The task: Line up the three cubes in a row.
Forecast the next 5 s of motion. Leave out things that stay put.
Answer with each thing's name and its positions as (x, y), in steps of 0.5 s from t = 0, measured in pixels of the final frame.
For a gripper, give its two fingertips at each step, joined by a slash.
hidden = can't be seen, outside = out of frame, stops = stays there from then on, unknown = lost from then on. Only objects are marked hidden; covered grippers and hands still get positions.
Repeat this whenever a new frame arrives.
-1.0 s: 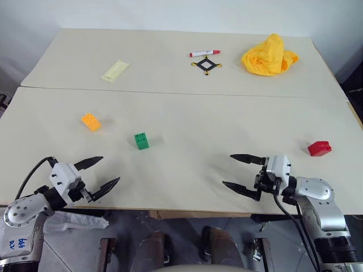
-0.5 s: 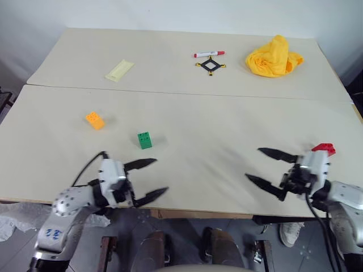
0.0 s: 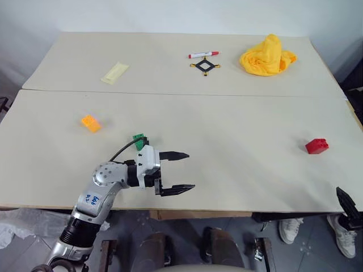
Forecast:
red toy block: (317, 146) (322, 149) (326, 150) (248, 140) (227, 147) (228, 148) (230, 148) (230, 148) (231, 148) (234, 149) (234, 148)
green toy block: (140, 142) (143, 141) (146, 141) (142, 141) (141, 142) (142, 141) (143, 141) (145, 141) (147, 141) (176, 143) (196, 148)
orange toy block: (91, 124) (94, 122) (97, 121) (92, 122) (91, 123) (92, 122) (93, 122) (93, 121) (94, 121) (99, 119) (98, 119)
left gripper: (189, 156)/(195, 185) (187, 158)/(193, 187) (183, 158)/(191, 185) (166, 159)/(175, 184) (161, 160)/(171, 186) (99, 169)/(119, 181) (66, 166)/(93, 172) (102, 153)/(120, 161) (138, 140)/(146, 150) (182, 137)/(183, 150) (201, 143)/(202, 155)
right gripper: (362, 176)/(337, 187) (349, 158)/(324, 164) (329, 144)/(316, 147) (243, 133)/(243, 144) (221, 141)/(223, 152) (229, 137)/(227, 156) (236, 134)/(230, 159) (242, 139)/(235, 166) (247, 145)/(241, 172) (262, 150)/(252, 177) (268, 152)/(256, 180)

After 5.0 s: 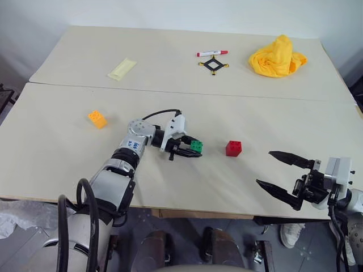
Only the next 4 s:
orange toy block: (98, 119) (93, 121) (92, 121) (98, 119) (97, 119) (101, 117) (125, 115) (156, 141) (155, 144)
left gripper: (201, 143)/(202, 155) (196, 134)/(193, 158) (95, 129)/(119, 143) (61, 148)/(88, 144) (88, 120)/(106, 117) (95, 117)/(107, 114) (124, 113)/(135, 121) (157, 134)/(159, 147) (158, 136)/(158, 152)
right gripper: (268, 152)/(256, 180) (256, 147)/(246, 176) (223, 128)/(217, 158) (222, 137)/(218, 167) (225, 141)/(221, 170) (224, 143)/(220, 171) (238, 147)/(232, 175) (250, 155)/(242, 182) (247, 156)/(239, 184)

